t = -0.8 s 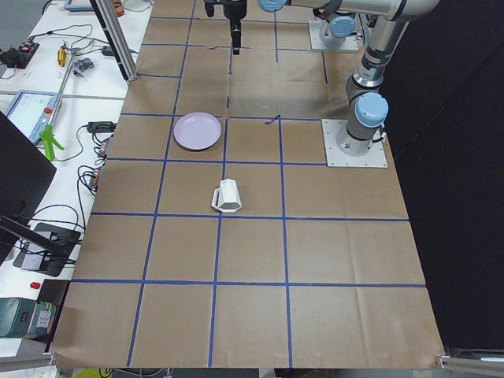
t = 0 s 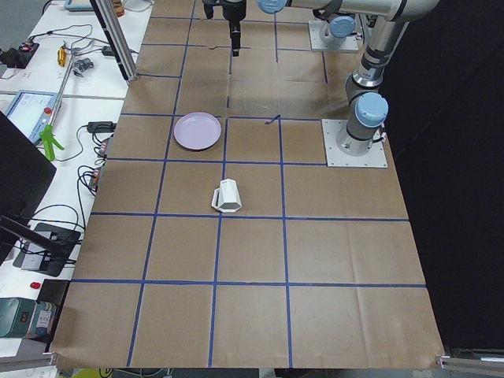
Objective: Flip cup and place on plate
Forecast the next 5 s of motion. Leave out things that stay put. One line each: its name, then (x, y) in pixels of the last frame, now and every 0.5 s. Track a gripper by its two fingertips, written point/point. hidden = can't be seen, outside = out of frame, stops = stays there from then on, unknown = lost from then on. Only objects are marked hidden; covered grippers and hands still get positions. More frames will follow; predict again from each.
white faceted cup: (228, 196) (228, 196) (228, 196) (228, 196) (228, 196) (228, 196) (228, 196) (228, 196) (227, 195) (225, 193) (218, 173)
black robot gripper: (235, 56)/(235, 53) (231, 103)/(231, 99) (230, 155)/(230, 150) (240, 218)/(240, 212) (240, 211)/(240, 202) (239, 202)/(240, 192) (237, 202)/(237, 193) (235, 202)/(235, 193) (232, 199)/(232, 193) (229, 195)/(228, 191) (221, 174)/(220, 171)

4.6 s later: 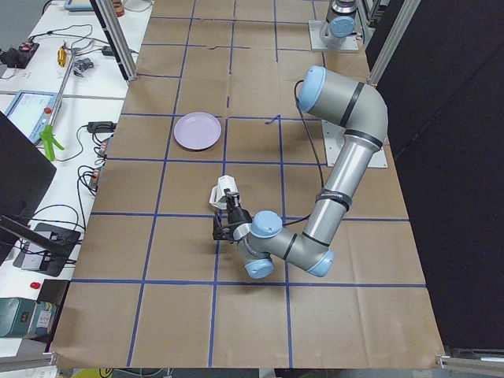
white faceted cup: (224, 193) (217, 170) (209, 147) (201, 125) (199, 116) (197, 108) (197, 109) (198, 115) (199, 121) stops
black robot gripper: (228, 195)/(228, 191) (220, 171)/(219, 167) (211, 147)/(211, 144) (202, 124)/(202, 121) (200, 111)/(200, 109) (198, 99)/(198, 97) (198, 99)/(198, 97) (198, 107)/(198, 104) (198, 115)/(198, 112) (202, 109)/(203, 106) (213, 89)/(213, 85)

